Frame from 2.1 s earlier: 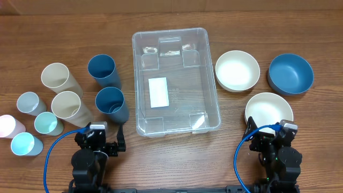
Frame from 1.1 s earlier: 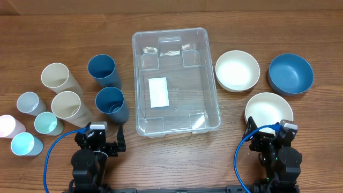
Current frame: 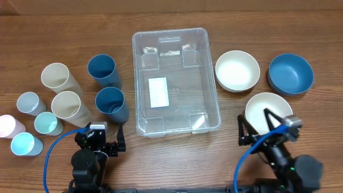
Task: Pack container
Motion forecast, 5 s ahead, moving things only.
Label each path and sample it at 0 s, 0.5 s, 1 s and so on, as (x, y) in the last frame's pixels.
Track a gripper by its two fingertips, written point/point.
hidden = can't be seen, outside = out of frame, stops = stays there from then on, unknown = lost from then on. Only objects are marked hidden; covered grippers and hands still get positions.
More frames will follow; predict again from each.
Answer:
cream bowl: (269, 115) (269, 115) (269, 115) (269, 112) (255, 95) (179, 59) (168, 71) stops
blue bowl: (290, 75) (290, 75) (290, 75) (290, 75) (290, 75) (290, 75) (290, 75) (290, 75) (290, 75) (252, 75) (169, 69)
robot's right gripper: (239, 115)/(263, 110) (273, 74)/(299, 91) (278, 114)/(292, 138) (272, 134)/(273, 136) (280, 109)/(280, 109) (198, 62)/(199, 62) (186, 57)/(200, 58) (315, 65)/(329, 85) (293, 83)/(300, 95) (311, 75)/(311, 75) (191, 69)/(191, 69)

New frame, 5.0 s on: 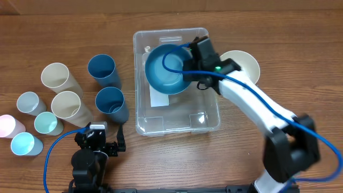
cream bowl: (237, 71) (237, 71) (237, 71) (237, 71) (237, 71) (237, 71) (217, 63) (178, 55) (166, 62) stops
robot's left gripper: (92, 124)/(120, 124) (92, 124)/(120, 124) (92, 124)/(120, 124) (92, 124)/(120, 124) (92, 124)/(120, 124) (92, 124)/(120, 124) (92, 124)/(120, 124) (92, 124)/(120, 124) (92, 124)/(120, 124) (98, 124)/(125, 125) (86, 112)/(117, 110)
robot's right gripper: (191, 69)/(191, 69) (190, 73)/(191, 73) (172, 95)/(172, 95) (179, 87)/(179, 87) (255, 43)/(276, 53) (249, 78)/(253, 81) (260, 63)/(260, 63) (193, 60)/(193, 60) (227, 43)/(249, 51) (275, 41)/(297, 61) (275, 41)/(297, 61)

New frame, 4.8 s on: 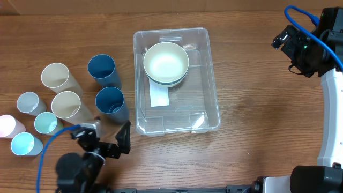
small pink cup: (11, 127) hidden (11, 127) (11, 127) (29, 78) (63, 43) (112, 48) (161, 54) (191, 57) stops
robot's left gripper: (101, 118)/(128, 121) (74, 81)/(107, 73) outside outside/(2, 130) outside (143, 35)/(143, 35) (182, 35)/(184, 35) (182, 41)/(190, 42) (185, 46)/(192, 47) (23, 95)/(47, 77) (2, 126)/(16, 106)

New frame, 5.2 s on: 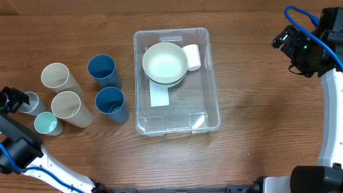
small grey cup: (31, 104) (103, 73) (174, 54) (199, 84) stops
small light blue cup: hidden hidden (26, 144) (26, 144) (26, 144) (26, 142) (27, 139) (63, 115) (162, 63) (198, 84) (198, 84)
robot's left gripper: (15, 121)/(28, 104) outside (172, 56)/(173, 56) (184, 79)/(194, 83) (103, 27)/(127, 26) (7, 135)/(19, 115) (18, 159)/(21, 146) outside (165, 59)/(165, 59) (178, 70)/(192, 75) (24, 79)/(44, 66)

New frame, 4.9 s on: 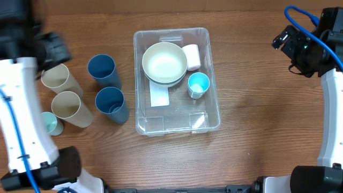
small mint green cup: (49, 124) (49, 124) (46, 114) (31, 64) (192, 68) (197, 81) stops
tall beige cup: (62, 81) (62, 81) (62, 81) (62, 81) (62, 81) (62, 81) (62, 81) (59, 80) (89, 71) (159, 71) (179, 88)
robot's left gripper: (44, 67)/(65, 56) (24, 134)/(33, 118) (47, 136)/(47, 136) (21, 77)/(21, 77) (181, 67)/(182, 67) (173, 65)/(188, 67) (25, 79)/(43, 64) (42, 91)/(51, 83) (22, 57)/(22, 57) (156, 79)/(156, 79) (161, 82)/(173, 86)

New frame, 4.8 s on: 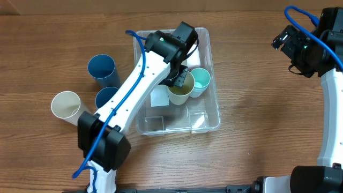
tall beige cup: (72, 109) (72, 109) (71, 110) (69, 89) (113, 64) (176, 82) (175, 86) (175, 86) (175, 86) (175, 86) (178, 86)
tall dark blue cup: (105, 72) (105, 72) (105, 72) (105, 72) (105, 72) (105, 72) (105, 72) (103, 75) (105, 47) (139, 59) (152, 87)
robot's left gripper: (168, 81)/(168, 81) (130, 60)/(162, 64) (17, 128)/(39, 102) (55, 121)/(55, 121) (130, 65)/(130, 65) (164, 66)/(166, 67) (77, 54)/(104, 48) (82, 82)/(94, 77) (71, 50)/(71, 50) (124, 61)/(124, 61) (137, 88)/(138, 88)

